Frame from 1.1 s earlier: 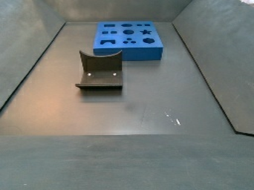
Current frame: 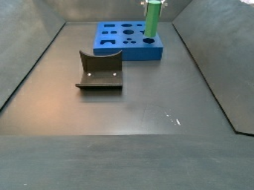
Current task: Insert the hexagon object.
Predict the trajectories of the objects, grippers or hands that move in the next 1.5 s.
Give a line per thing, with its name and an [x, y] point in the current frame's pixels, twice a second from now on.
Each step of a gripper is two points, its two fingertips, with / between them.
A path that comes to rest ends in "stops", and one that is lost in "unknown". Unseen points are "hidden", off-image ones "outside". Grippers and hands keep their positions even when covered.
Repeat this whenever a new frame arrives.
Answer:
green hexagonal peg: [152, 19] [151, 24] [151, 31] [151, 37]
robot gripper: [145, 16]/[160, 16] [145, 21]/[159, 21] [145, 28]/[159, 28] [145, 35]/[158, 35]

